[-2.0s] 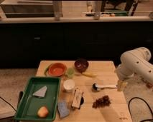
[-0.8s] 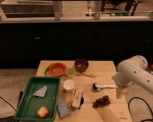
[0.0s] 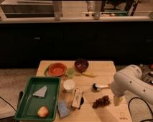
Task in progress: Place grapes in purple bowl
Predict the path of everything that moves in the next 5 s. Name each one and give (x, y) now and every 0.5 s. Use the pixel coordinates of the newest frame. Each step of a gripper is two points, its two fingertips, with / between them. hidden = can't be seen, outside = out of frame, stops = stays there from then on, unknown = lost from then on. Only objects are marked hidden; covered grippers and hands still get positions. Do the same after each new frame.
robot's right gripper: (117, 102)/(109, 84) (114, 106)/(106, 88) (113, 108)/(105, 90) (113, 109)/(104, 92) (113, 110)/(104, 93) (113, 111)/(104, 93) (113, 111)/(104, 94) (112, 111)/(103, 94) (112, 110)/(103, 93) (110, 110)/(101, 94) (106, 106)/(101, 97)

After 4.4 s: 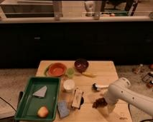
bunch of dark red grapes: (102, 102) (102, 101) (101, 100) (101, 100) (101, 99) (100, 98) (100, 98) (100, 97) (99, 95) (97, 92) (96, 89)
robot's right gripper: (110, 110)/(101, 94) (107, 107)/(100, 96) (105, 102)/(104, 100) (105, 101)/(104, 100) (106, 100)/(106, 99) (106, 99)/(106, 98) (106, 97)/(105, 96) (104, 95)/(104, 93) (101, 91)/(101, 90) (98, 88)/(98, 87) (96, 85)/(96, 84)

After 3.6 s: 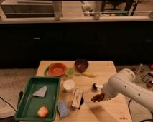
bunch of dark red grapes: (100, 97) (98, 94) (97, 91) (95, 88) (94, 85) (92, 83) (91, 80) (89, 77) (88, 74) (86, 71) (85, 68)
robot's right gripper: (104, 94)/(103, 93) (101, 91)/(100, 90) (98, 87)/(97, 86) (96, 84)/(95, 83) (94, 80)/(94, 79) (94, 77)/(93, 76) (93, 75)/(93, 74) (92, 72)/(92, 71) (91, 70)/(90, 69) (89, 67)/(88, 66) (88, 65)/(88, 64)

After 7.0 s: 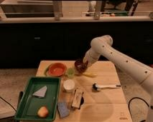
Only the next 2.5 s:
bunch of dark red grapes: (83, 66) (83, 66) (83, 66) (82, 63) stops
robot's right gripper: (85, 63)/(85, 62) (85, 63)/(84, 62) (84, 63)/(84, 62) (82, 59)/(82, 59) stops

